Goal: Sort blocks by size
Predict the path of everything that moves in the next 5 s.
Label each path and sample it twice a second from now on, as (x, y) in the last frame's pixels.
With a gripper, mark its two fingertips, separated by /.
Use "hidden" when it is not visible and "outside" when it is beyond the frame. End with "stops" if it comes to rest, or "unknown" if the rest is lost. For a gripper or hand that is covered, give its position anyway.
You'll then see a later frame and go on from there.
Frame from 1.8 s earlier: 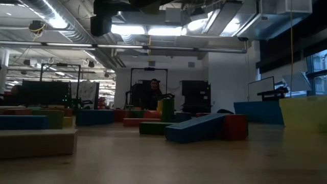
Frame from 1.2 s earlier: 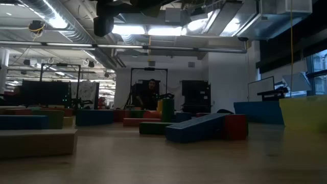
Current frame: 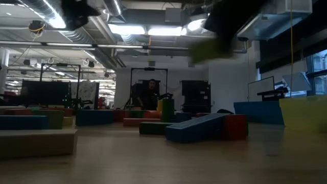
light green arch block: (48, 120) (48, 120) (48, 120) (48, 120) (48, 120) (48, 120) (48, 120) (54, 120) stops
robot's left gripper: (100, 15)/outside (74, 34)/(68, 14) (69, 44)/(62, 26) (14, 31)/outside outside outside outside outside (105, 26)/(99, 21) (132, 47)/(129, 45) (140, 41)/(137, 38)
robot's right gripper: (227, 53)/(221, 59) outside outside outside outside outside outside outside (249, 21)/(248, 26) (172, 8)/(173, 20) outside/(153, 8)

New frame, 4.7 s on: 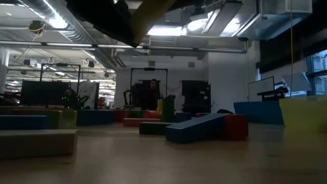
long yellow block: (150, 15) (154, 13) (174, 32) (219, 52) (271, 65) (310, 76) (325, 84) hidden hidden hidden hidden
long red block: (142, 122) (142, 122) (142, 122) (142, 122) (142, 122) (142, 122) (142, 122) (142, 122) (142, 122) (151, 108) (175, 72)
robot's left gripper: (136, 44)/(133, 41) (142, 38)/(140, 35) (143, 43)/(139, 37) (140, 64)/(135, 60) (145, 69)/(142, 67) (145, 69)/(142, 66) (146, 84)/(145, 83) (144, 112)/(144, 115) (141, 118)/(142, 121) (140, 124)/(141, 126) (163, 96)/(164, 93)
robot's right gripper: outside/(157, 13) outside/(154, 7) (163, 14)/(164, 18) (244, 66)/(243, 64) (284, 72)/(281, 70) (304, 64)/(301, 63) outside outside outside (311, 69)/(304, 66) (254, 41)/(246, 42)

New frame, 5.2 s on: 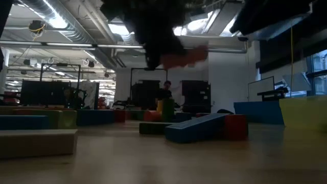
long red block: (184, 58) (196, 33) (208, 14) (242, 31) (296, 61) (320, 82) (326, 97) hidden hidden hidden hidden
robot's left gripper: (183, 64)/(183, 57) (210, 21)/(210, 10) (211, 19)/(210, 7) (161, 40)/(159, 25) (88, 66)/(88, 64) (77, 71)/(81, 72) (63, 81)/(68, 83) (38, 99)/(43, 102) (33, 105)/(39, 109) (34, 113)/(39, 116) (86, 102)/(92, 100)
robot's right gripper: (241, 35)/(231, 33) (226, 17)/(216, 12) (221, 11)/(217, 10) (246, 29)/(242, 28) (311, 55)/(306, 54) outside outside outside outside outside/(320, 82) (278, 77)/(273, 72)

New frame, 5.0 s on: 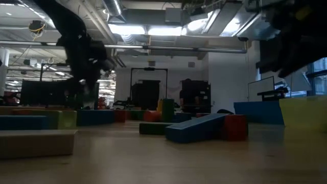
small dark green block: (89, 96) (150, 55) (160, 38) (165, 27) (170, 16) (171, 14) (170, 18) (170, 19) (170, 20) (179, 29) (217, 68)
robot's left gripper: (86, 102)/(92, 100) (153, 58)/(155, 52) (165, 38)/(166, 32) (170, 23)/(170, 16) (173, 11)/(173, 4) (175, 9)/(175, 2) (176, 13)/(176, 6) (176, 12)/(176, 5) (176, 10)/(176, 2) (173, 16)/(174, 3) (157, 44)/(157, 33)
robot's right gripper: (278, 77)/(273, 72) (233, 64)/(236, 61) (183, 41)/(186, 44) (174, 27)/(174, 33) (169, 13)/(169, 20) (169, 11)/(168, 18) (168, 14)/(168, 21) (163, 12)/(164, 23) (164, 11)/(163, 18) (172, 29)/(173, 33) (219, 77)/(221, 76)

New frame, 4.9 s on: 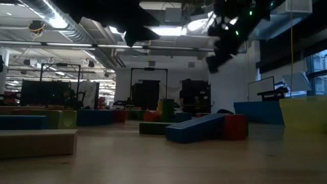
small dark green block: (212, 65) (239, 82) (243, 99) hidden hidden hidden hidden hidden hidden hidden hidden
red arch block: (59, 113) (59, 113) (59, 113) (59, 113) (59, 113) (59, 113) (96, 91) (136, 63) (156, 52) (173, 59) (182, 62)
robot's left gripper: (160, 38)/(160, 27) (141, 65)/(143, 54) (115, 85)/(118, 76) (80, 97)/(83, 94) (52, 108)/(53, 109) (45, 119)/(47, 121) (87, 110)/(88, 110) (147, 58)/(148, 56) (156, 60)/(158, 59) (176, 66)/(177, 66) (183, 64)/(184, 64)
robot's right gripper: (211, 70)/(213, 70) (239, 88)/(242, 86) (244, 90)/(248, 88) (243, 90)/(248, 88) (241, 90)/(246, 89) (234, 88)/(239, 89) (206, 66)/(208, 72) (192, 50)/(198, 62) (181, 38)/(188, 50) (178, 44)/(185, 55) (181, 51)/(189, 61)

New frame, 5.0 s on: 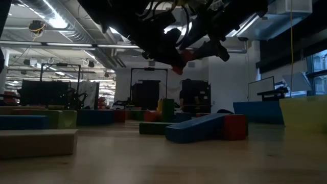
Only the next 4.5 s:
red arch block: (182, 62) (182, 61) (183, 59) (186, 61) (198, 73) (265, 57) (318, 45) hidden hidden hidden
robot's left gripper: (183, 64)/(184, 64) (184, 63)/(185, 63) (184, 61)/(186, 61) (188, 62)/(191, 61) (180, 69)/(184, 68) (170, 78)/(172, 77) (170, 78)/(173, 76) (170, 77)/(173, 74) (173, 63)/(176, 51) (177, 87)/(183, 78)
robot's right gripper: (181, 51)/(189, 61) (181, 50)/(189, 60) (181, 51)/(187, 59) (184, 54)/(190, 62) (195, 66)/(200, 72) (238, 64)/(242, 72) outside outside outside outside

